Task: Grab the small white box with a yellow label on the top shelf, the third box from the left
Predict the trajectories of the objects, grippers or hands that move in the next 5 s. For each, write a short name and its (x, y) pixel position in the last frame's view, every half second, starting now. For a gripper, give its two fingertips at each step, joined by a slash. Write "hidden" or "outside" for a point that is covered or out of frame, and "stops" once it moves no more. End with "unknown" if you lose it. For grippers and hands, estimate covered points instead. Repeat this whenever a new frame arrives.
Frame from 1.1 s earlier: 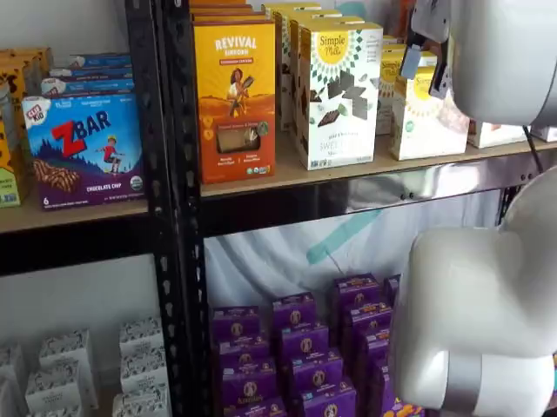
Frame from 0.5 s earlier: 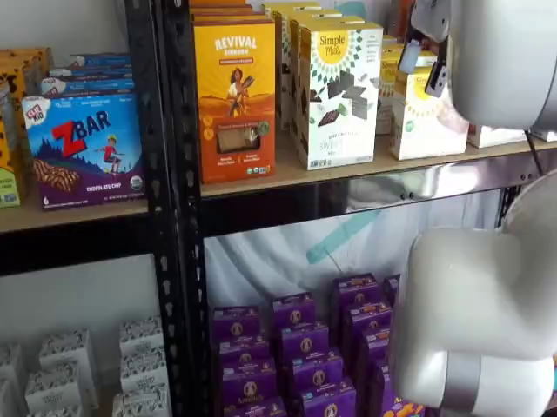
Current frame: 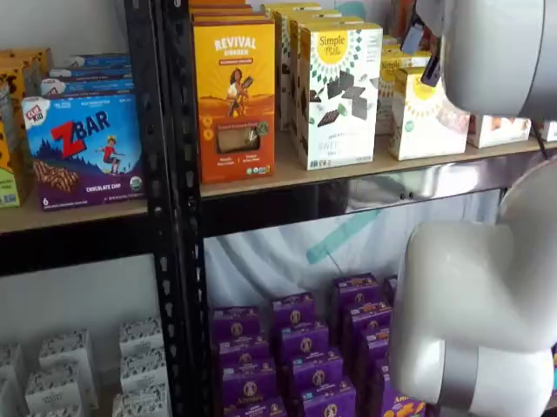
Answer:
robot gripper: (408, 53)/(428, 84) (412, 66)/(435, 95) (413, 75)/(437, 103) (413, 79)/(435, 107) (413, 82)/(433, 111) (415, 85)/(434, 111) (417, 88)/(434, 112) (419, 92)/(433, 112) (421, 96)/(430, 111) stops

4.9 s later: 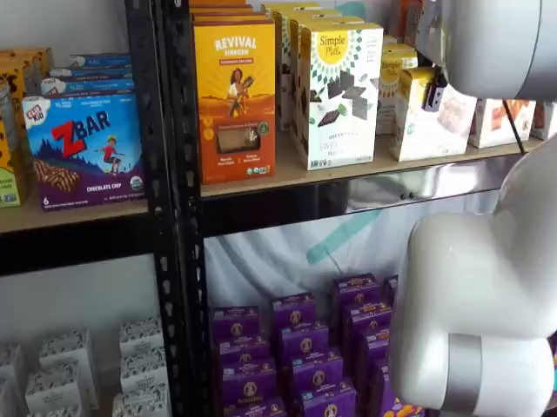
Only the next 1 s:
small white box with yellow label: (433, 114) (439, 114) (445, 116)
robot gripper: (423, 99)/(431, 110) (428, 97)/(436, 109) (434, 98)/(442, 110)

